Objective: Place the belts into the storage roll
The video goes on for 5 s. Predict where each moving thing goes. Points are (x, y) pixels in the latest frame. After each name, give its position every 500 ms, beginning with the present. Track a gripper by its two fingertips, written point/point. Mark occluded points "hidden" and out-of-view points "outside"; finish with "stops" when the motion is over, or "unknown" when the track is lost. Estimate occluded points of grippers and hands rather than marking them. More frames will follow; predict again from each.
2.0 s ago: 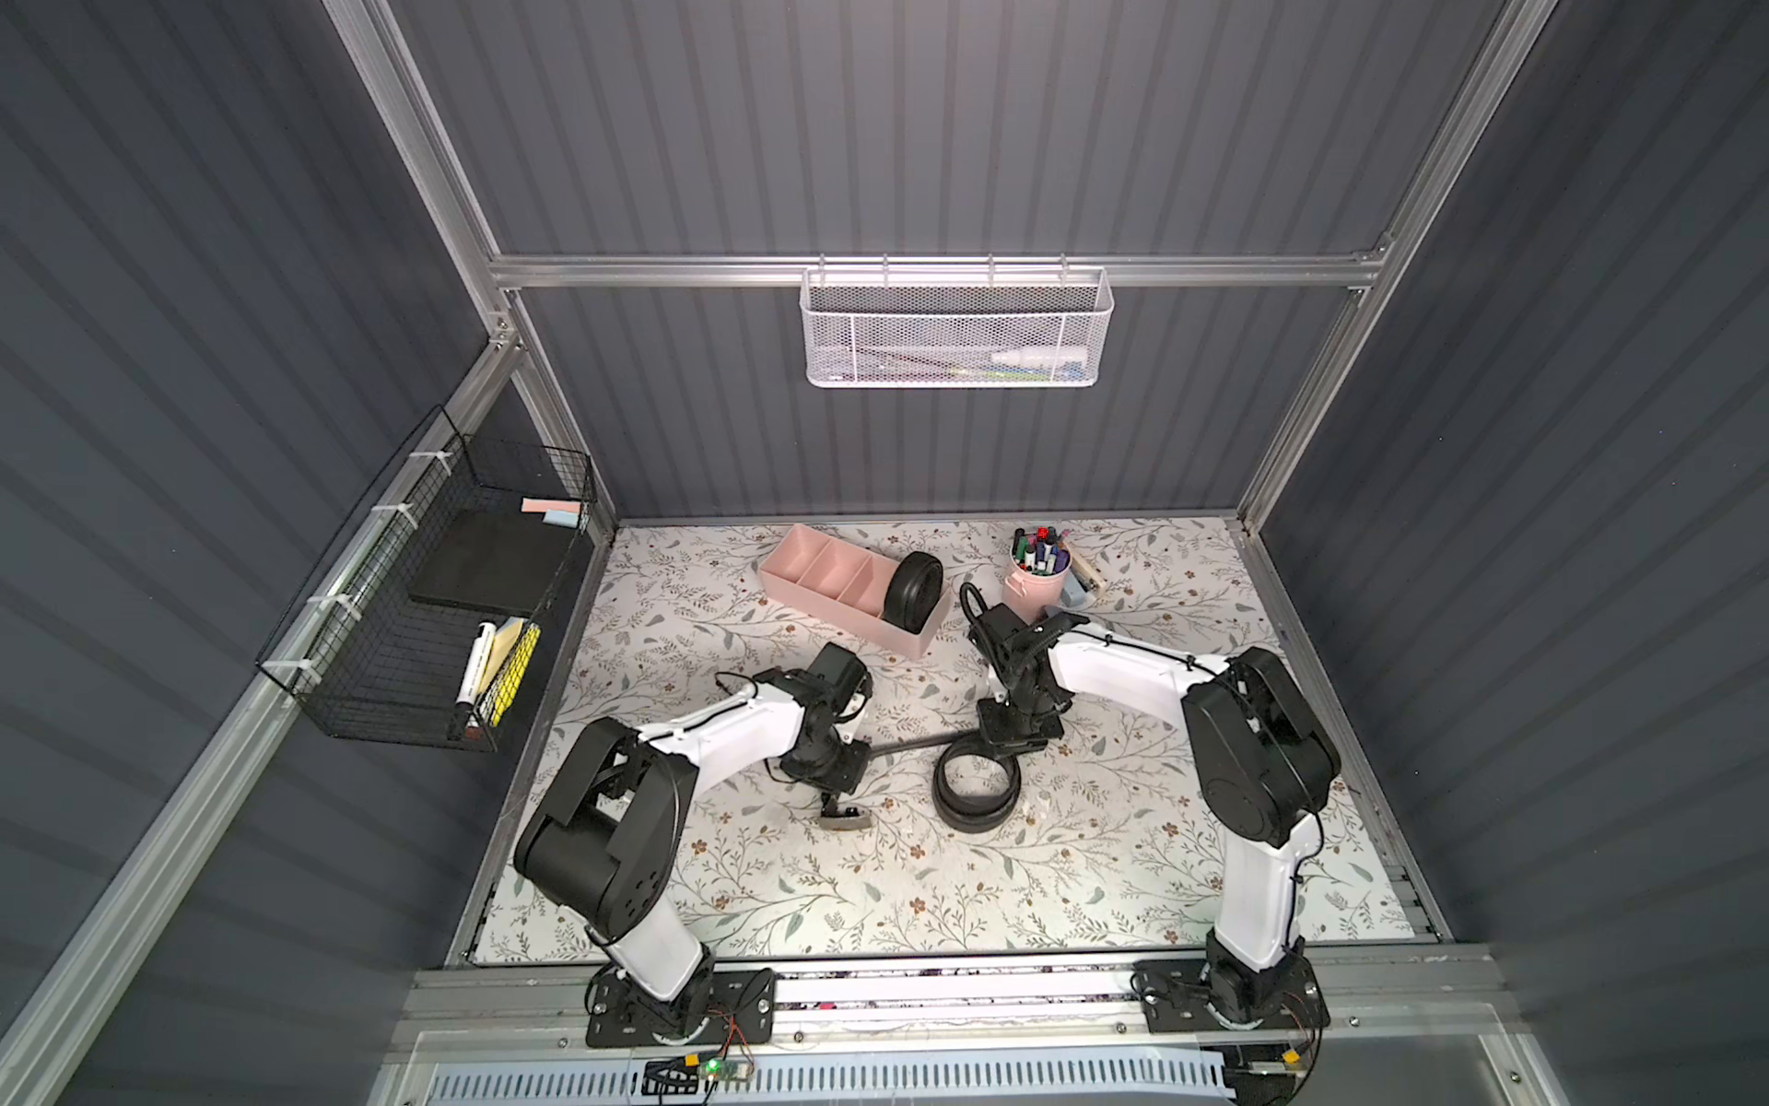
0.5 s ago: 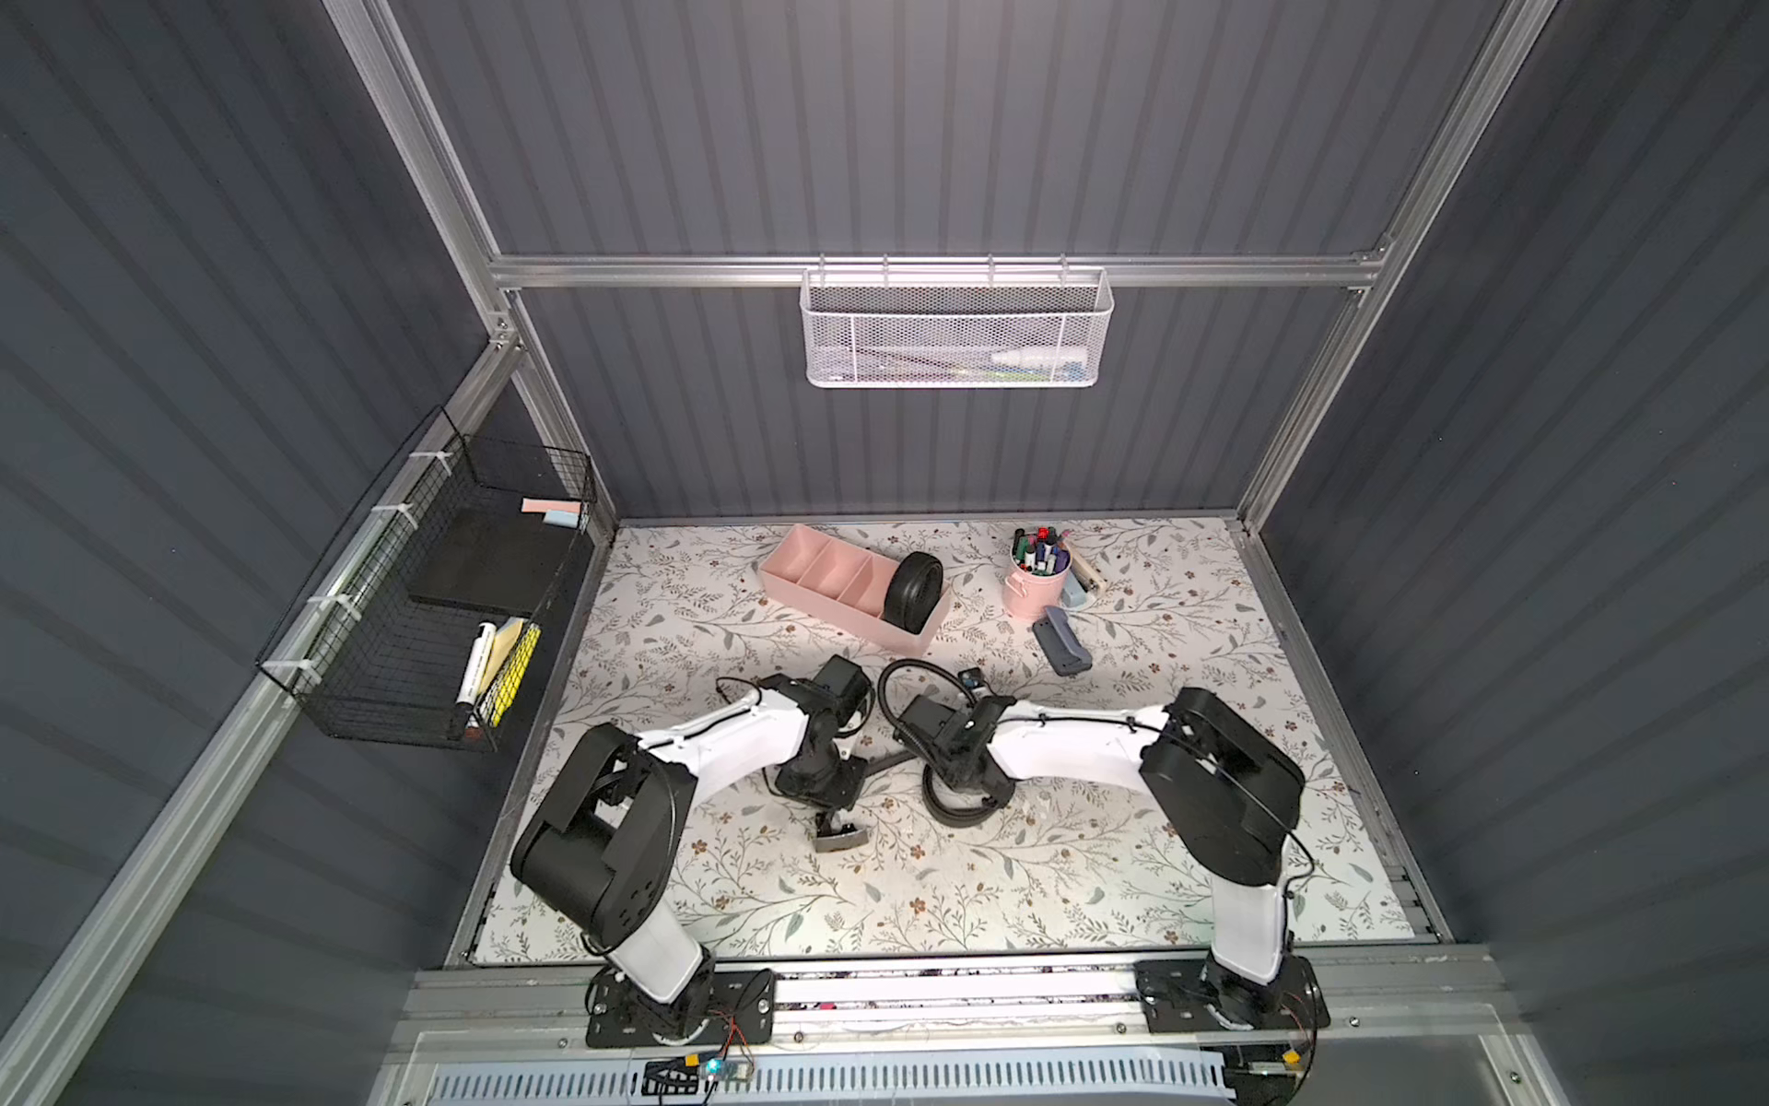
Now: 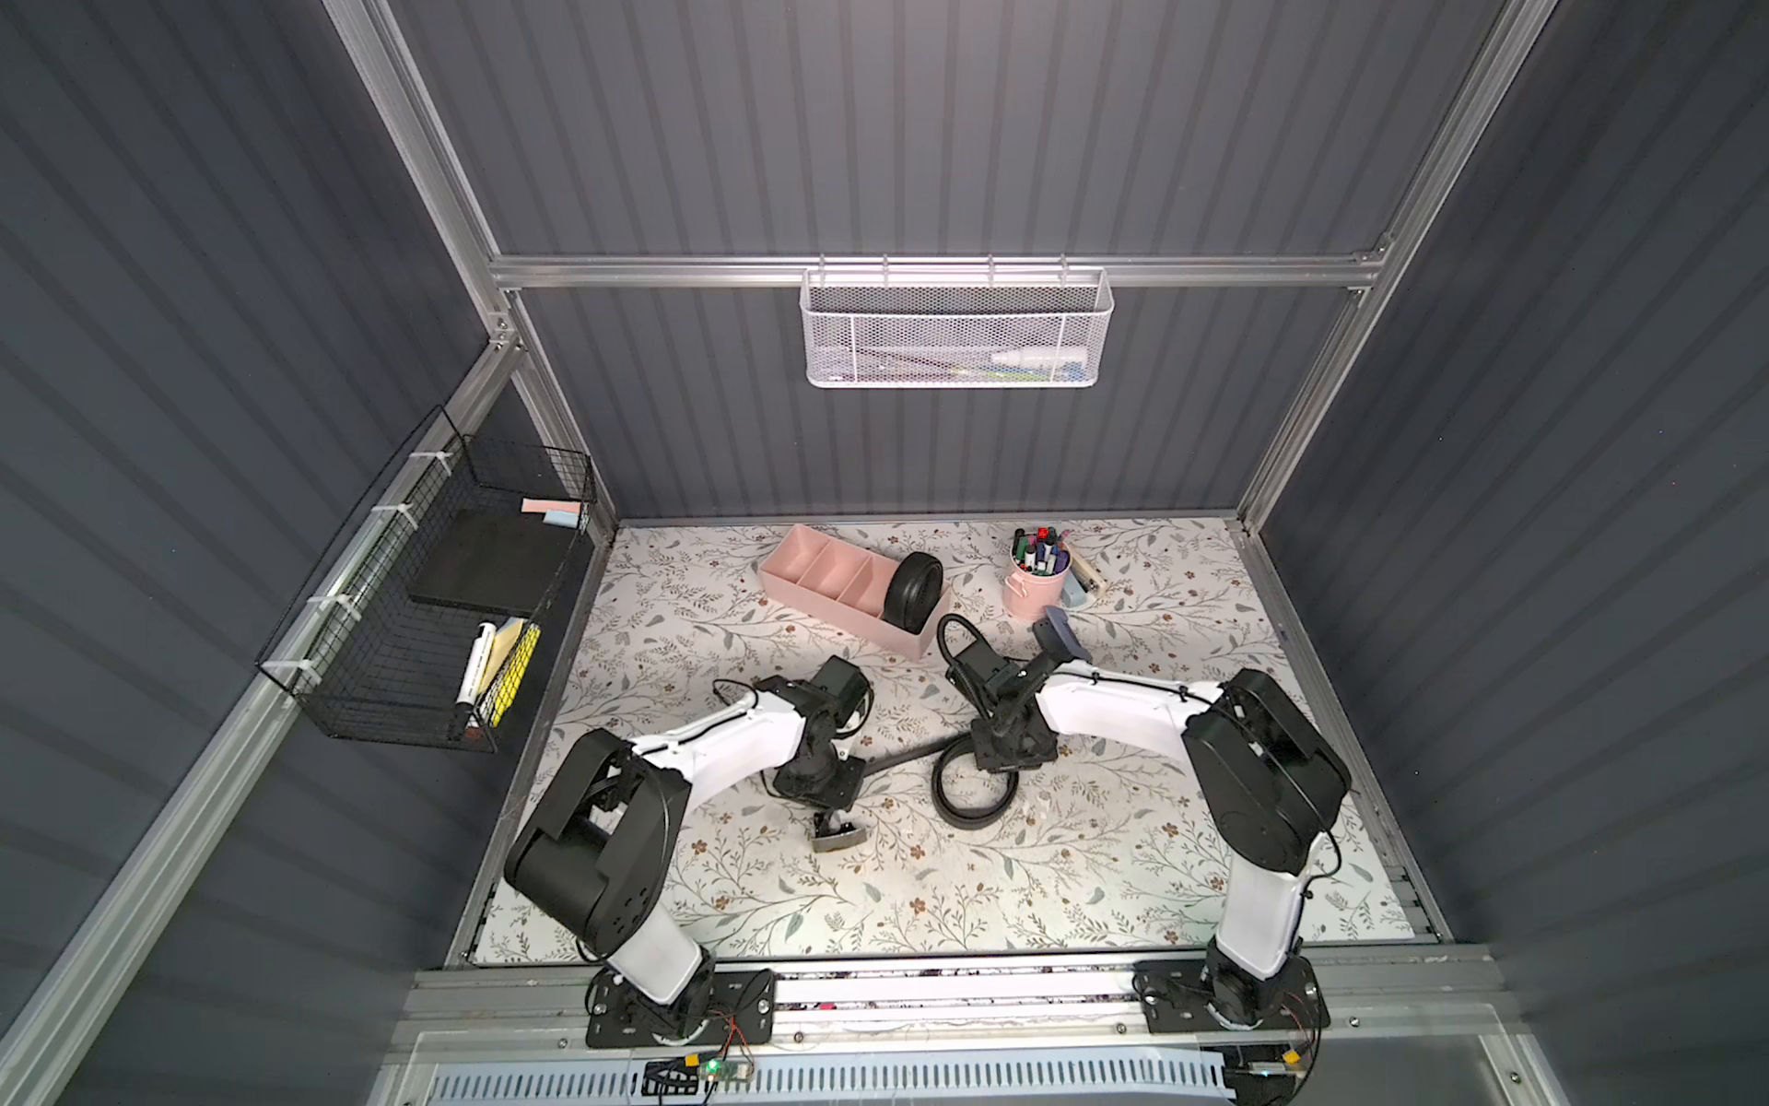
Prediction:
black belt with metal buckle: (934, 777) (932, 760) (922, 754) (909, 736) (914, 730) (933, 736) (962, 744) (979, 749) (976, 760) stops
robot's left gripper: (831, 804)/(834, 805) (785, 799)/(788, 800) (763, 788)/(766, 788) (725, 743)/(728, 742) (711, 725)/(714, 725) (773, 803)/(776, 803) (908, 882)/(911, 884) (1047, 870)/(1078, 894) (908, 773)/(965, 797) (852, 709)/(897, 702) (896, 674)/(932, 666)
robot's right gripper: (1002, 761)/(1016, 759) (1022, 751)/(1039, 751) (1023, 753)/(1039, 754) (1028, 750)/(1044, 750) (1032, 748)/(1038, 749) (1050, 738)/(1056, 740) (1021, 706)/(1028, 709) (993, 691)/(999, 692) (960, 699)/(967, 700) stops

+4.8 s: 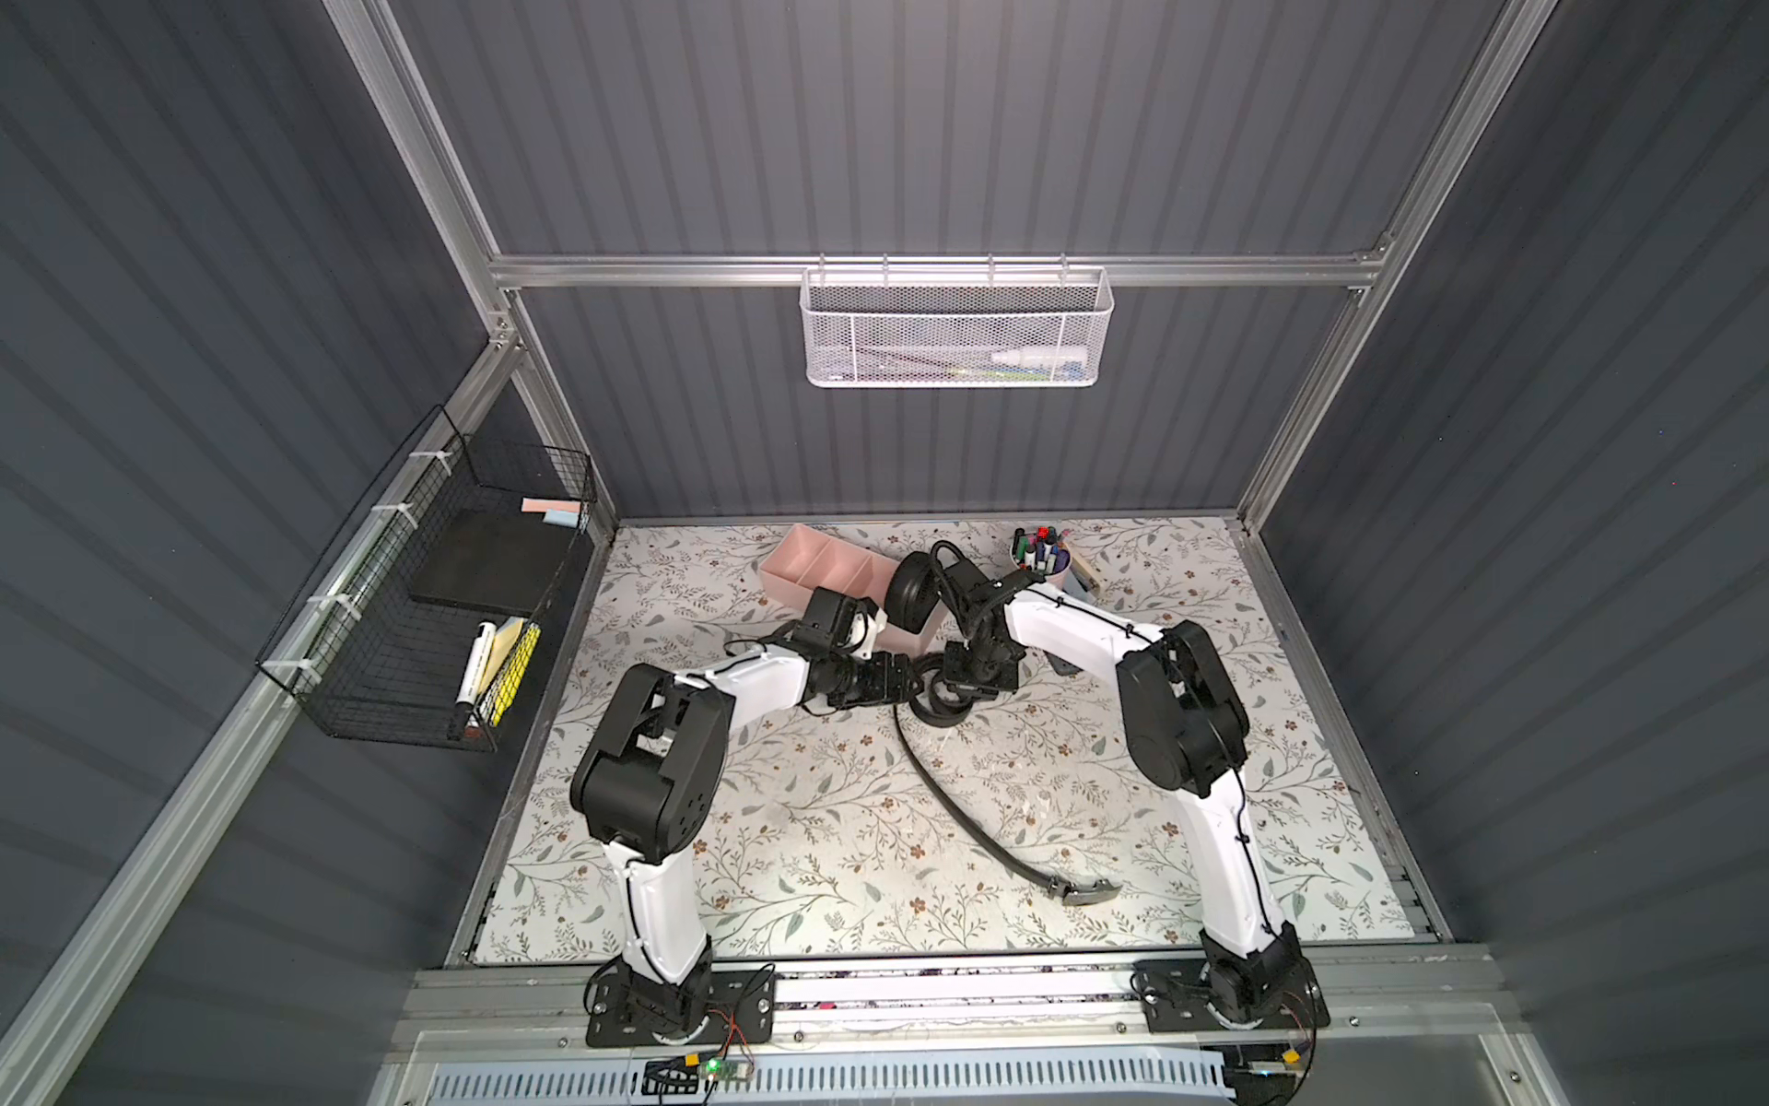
black belt with metal buckle: (976, 763) (976, 763) (969, 774) (965, 782) (965, 789) (975, 800) (956, 776) (913, 763) (917, 783) (922, 800) (935, 807)
robot's left gripper: (881, 693)/(921, 685) (905, 678)/(935, 672) (920, 698)/(938, 694) (913, 702)/(920, 702) (892, 713)/(899, 713) (880, 724)/(888, 725) (865, 756)/(872, 759) (866, 757)/(873, 761) (888, 782)/(894, 786) (901, 798)/(906, 803) (892, 801)/(933, 825)
robot's right gripper: (959, 701)/(965, 701) (958, 701)/(965, 701) (956, 703)/(962, 704) (935, 717)/(965, 721) (929, 751)/(953, 757) (894, 863)/(916, 864) (926, 782)/(956, 794) (916, 770)/(952, 787) (913, 776)/(949, 794) (933, 803)/(950, 806) (967, 809)/(979, 809)

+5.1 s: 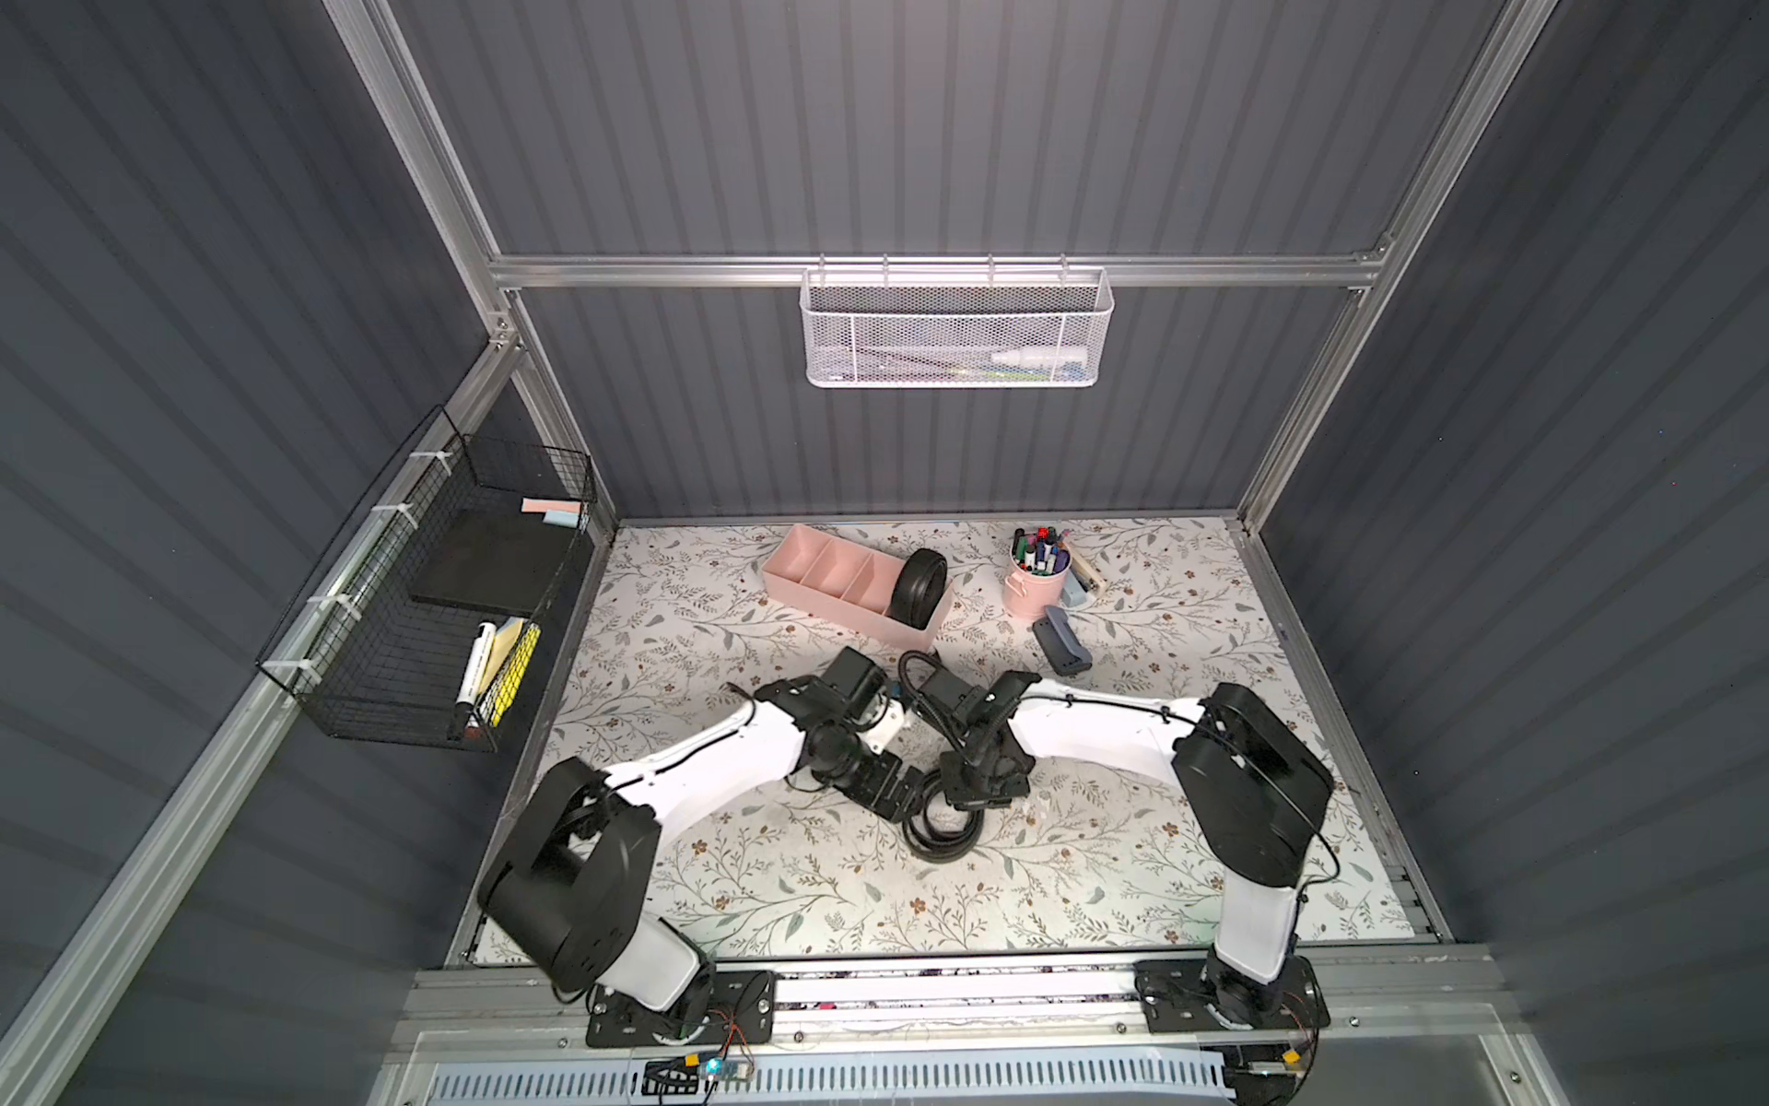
robot's left gripper: (866, 783)/(920, 808) (774, 764)/(840, 777) (771, 774)/(837, 786) (753, 775)/(821, 783) (773, 759)/(836, 765) (817, 765)/(872, 782) (826, 745)/(870, 764) (865, 749)/(874, 753) (865, 757)/(874, 762) stops
robot's right gripper: (966, 803)/(978, 801) (944, 784)/(953, 780) (953, 778)/(961, 772) (924, 782)/(931, 774) (936, 784)/(941, 775) (938, 781)/(945, 773) (942, 780)/(948, 773) (947, 779)/(953, 772) stops

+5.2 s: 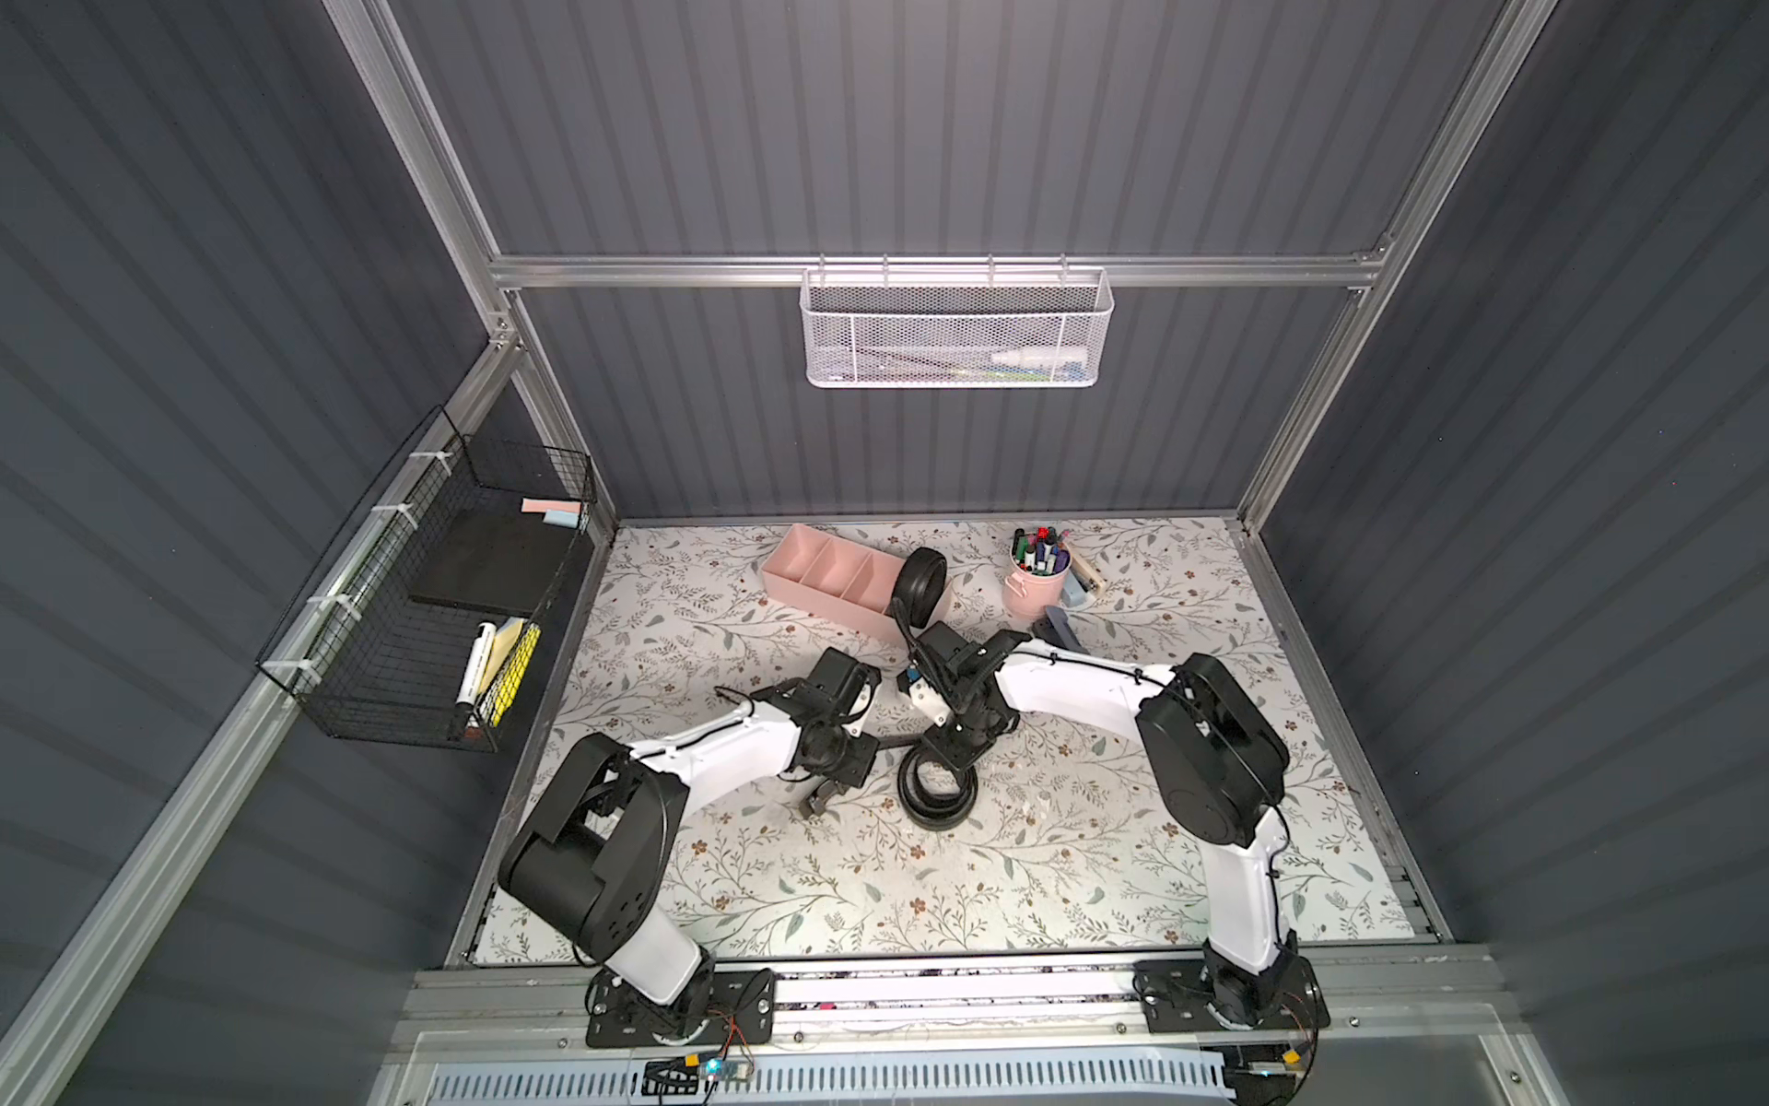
black belt with metal buckle: (918, 782) (907, 763) (907, 763) (904, 758) (922, 758) (956, 769) (976, 774) (971, 780) stops
robot's left gripper: (847, 759)/(858, 762) (805, 774)/(816, 777) (802, 771)/(812, 774) (782, 768)/(793, 771) (807, 782)/(818, 786) (922, 821)/(948, 833) (957, 826)/(1003, 847) (873, 770)/(920, 770) (899, 764)/(941, 756) stops
robot's right gripper: (950, 765)/(958, 757) (981, 755)/(989, 749) (983, 756)/(994, 748) (989, 751)/(1000, 740) (994, 745)/(1004, 739) (996, 745)/(1006, 741) (992, 750)/(1003, 746) (976, 758)/(987, 755) stops

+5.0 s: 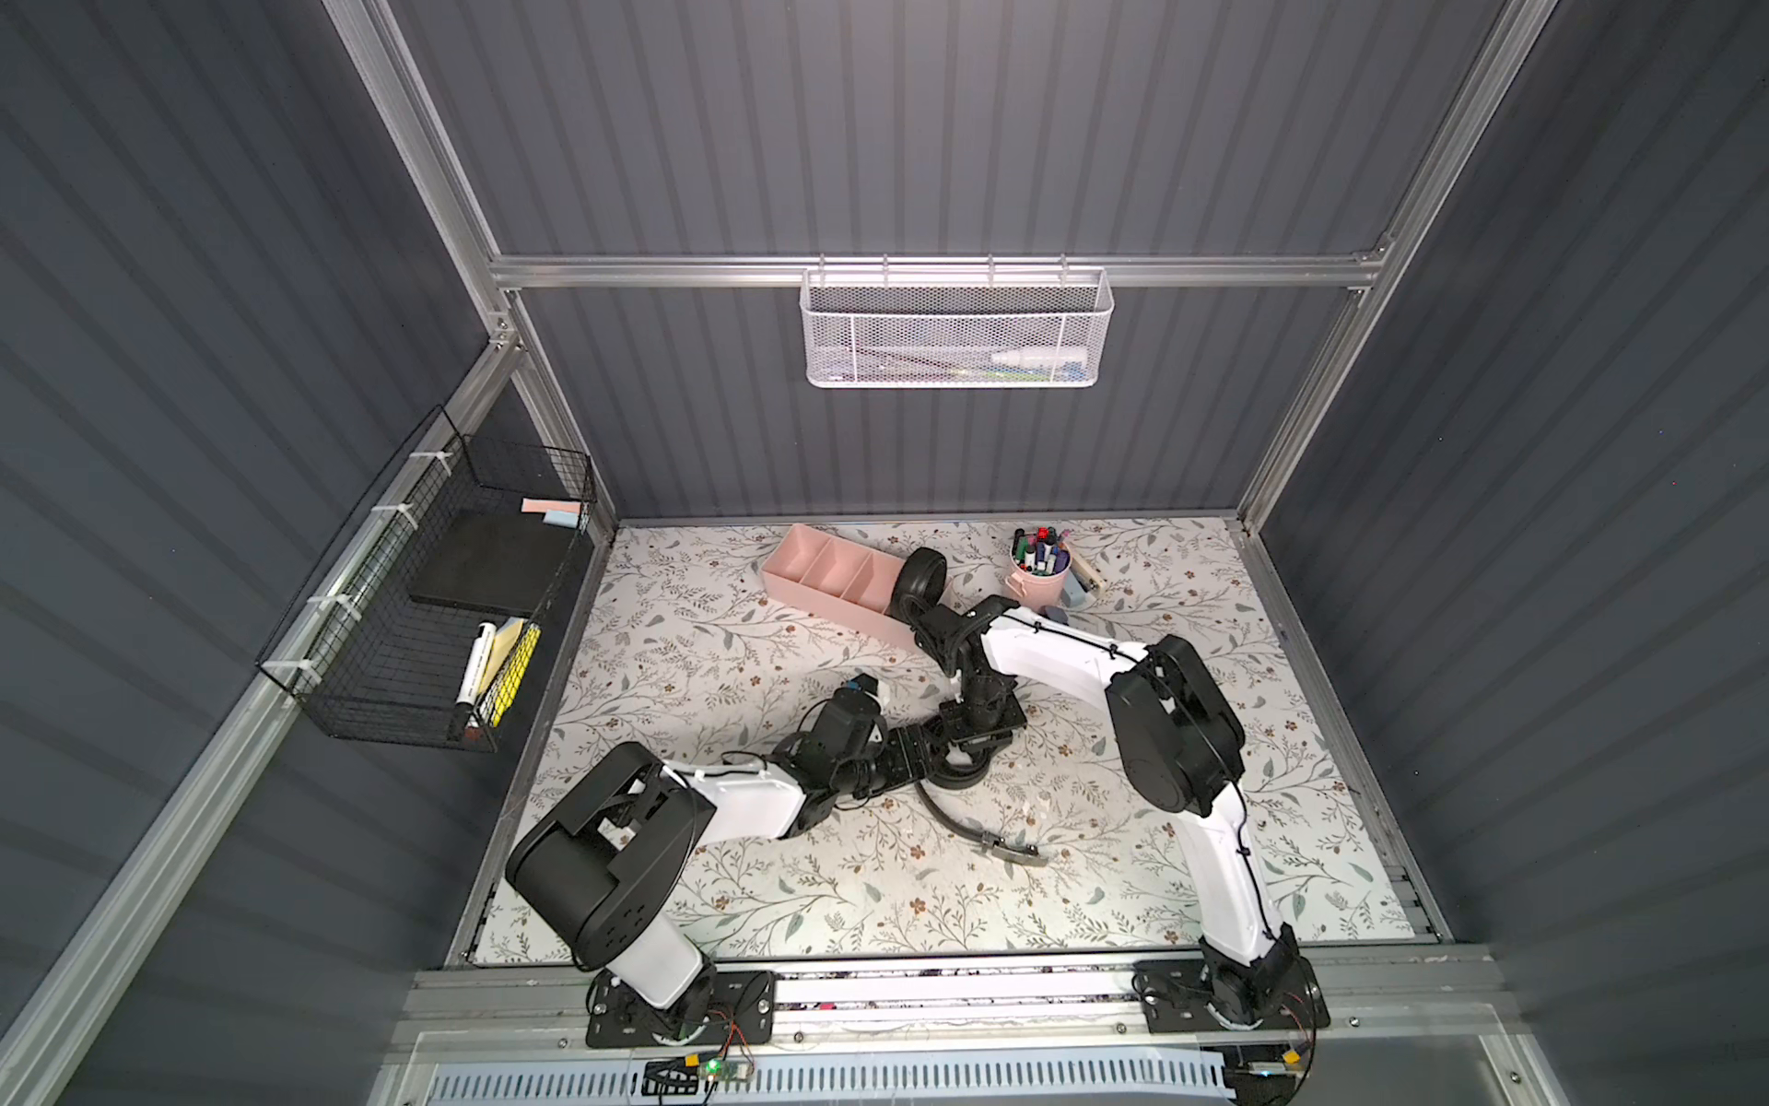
black belt with metal buckle: (965, 785) (966, 785) (964, 788) (955, 793) (945, 799) (939, 801) stops
robot's left gripper: (912, 764)/(946, 747) (917, 759)/(951, 744) (927, 755)/(937, 752) (922, 756)/(933, 755) (909, 770)/(920, 771) (902, 775)/(913, 775) (897, 779)/(908, 781) (892, 781)/(903, 783) (891, 780)/(903, 783) (874, 783)/(894, 787) (872, 786)/(884, 789)
robot's right gripper: (971, 762)/(981, 759) (970, 762)/(981, 760) (959, 766)/(970, 764) (963, 713)/(993, 709) (917, 817)/(938, 780) (901, 817)/(921, 780) (918, 786)/(950, 763) (984, 800)/(1026, 824) (969, 838)/(1010, 861) (982, 844)/(992, 849) (1008, 803)/(1017, 806)

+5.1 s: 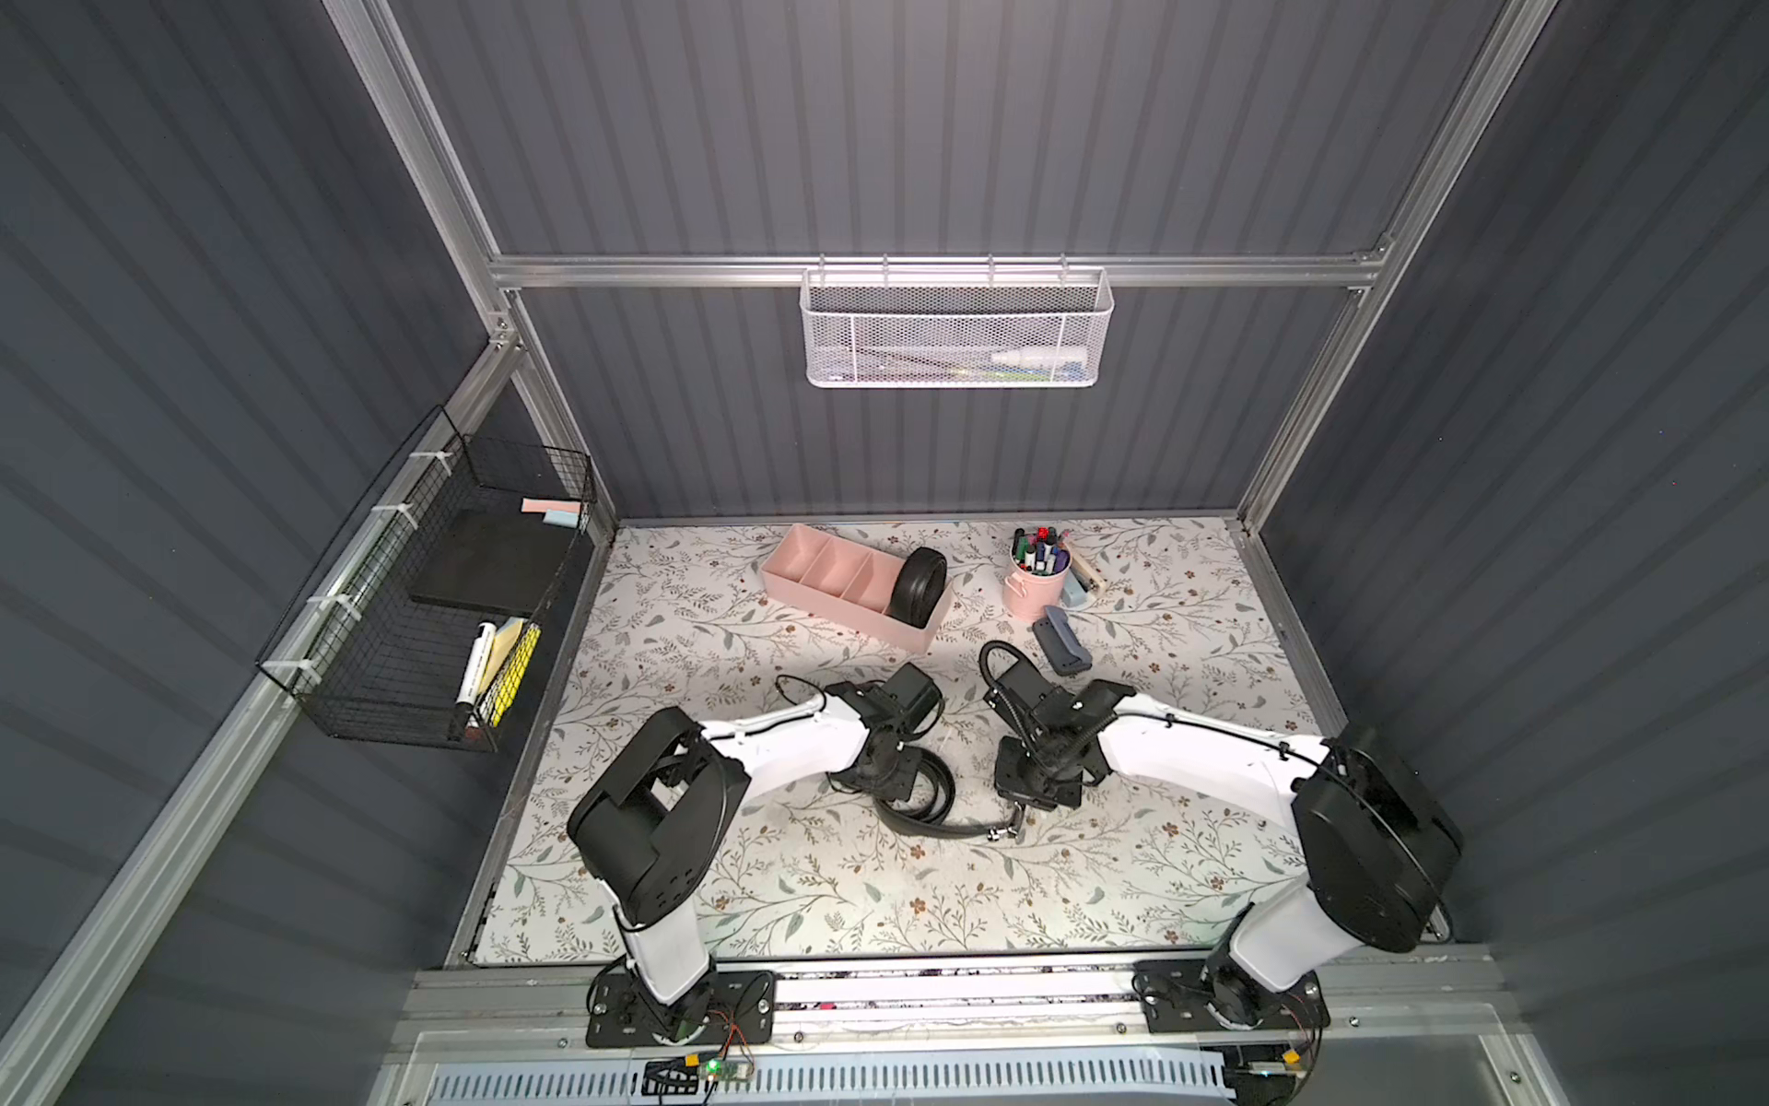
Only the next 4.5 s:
black belt with metal buckle: (926, 796) (915, 791) (920, 782) (916, 789) (913, 793) (914, 791) (925, 774) (937, 752) (945, 741) (997, 725)
robot's left gripper: (872, 786)/(884, 789) (869, 787)/(880, 789) (869, 787)/(878, 789) (870, 787)/(879, 790) (870, 787)/(879, 790) (871, 787)/(880, 790) (860, 789)/(916, 802) (825, 707)/(886, 692) (839, 575)/(888, 558) (850, 574)/(896, 561)
robot's right gripper: (1010, 793)/(1019, 795) (973, 781)/(982, 780) (992, 748)/(1001, 747) (945, 776)/(976, 738) (928, 853)/(925, 791) (925, 832)/(919, 799) (938, 832)/(936, 825) (919, 784)/(920, 777) (919, 756)/(921, 750) (967, 732)/(971, 726)

